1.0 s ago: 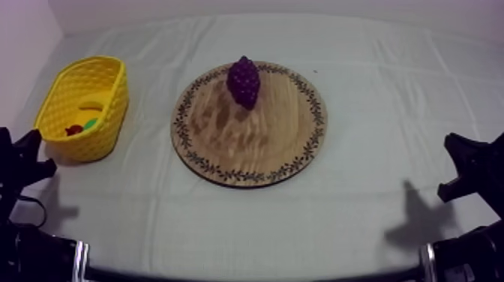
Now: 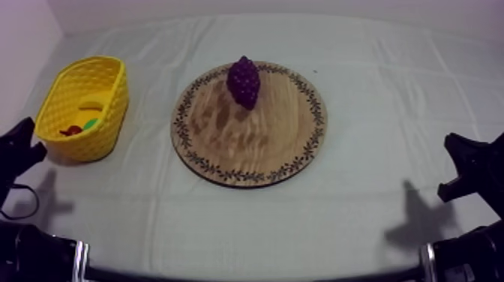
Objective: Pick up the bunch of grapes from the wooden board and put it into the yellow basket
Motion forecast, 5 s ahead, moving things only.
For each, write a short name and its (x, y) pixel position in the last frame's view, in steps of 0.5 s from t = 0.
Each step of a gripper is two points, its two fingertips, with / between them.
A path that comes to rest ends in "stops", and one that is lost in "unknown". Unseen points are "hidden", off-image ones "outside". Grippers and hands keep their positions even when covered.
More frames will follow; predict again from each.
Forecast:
purple bunch of grapes: (243, 83) (243, 83) (243, 83) (243, 83) (243, 83) (243, 83) (243, 83) (243, 83) (239, 77) (234, 71) (204, 65)
robot's left gripper: (34, 124)/(34, 124) (21, 70)/(21, 70) (55, 6)/(55, 6) outside (208, 25)/(208, 25) (229, 47)/(245, 48) (212, 58)/(266, 57) (218, 76)/(266, 76) (222, 86)/(267, 86) (226, 82)/(258, 82) (202, 55)/(238, 54)

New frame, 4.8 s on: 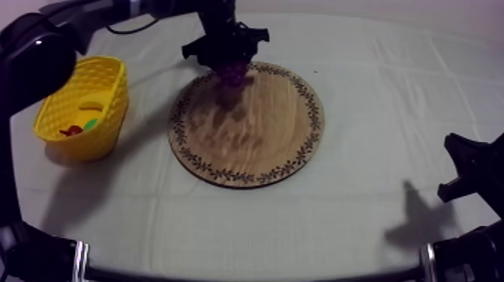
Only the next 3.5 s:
purple bunch of grapes: (232, 67) (164, 62) (96, 56) (71, 72) (73, 87) (75, 94) (78, 102) (80, 110)
robot's left gripper: (217, 67)/(251, 66) (153, 55)/(191, 54) (71, 38)/(106, 32) (63, 75)/(96, 70) (68, 90)/(99, 86) (60, 84)/(106, 76) (48, 39)/(61, 34) (19, 53)/(20, 52)

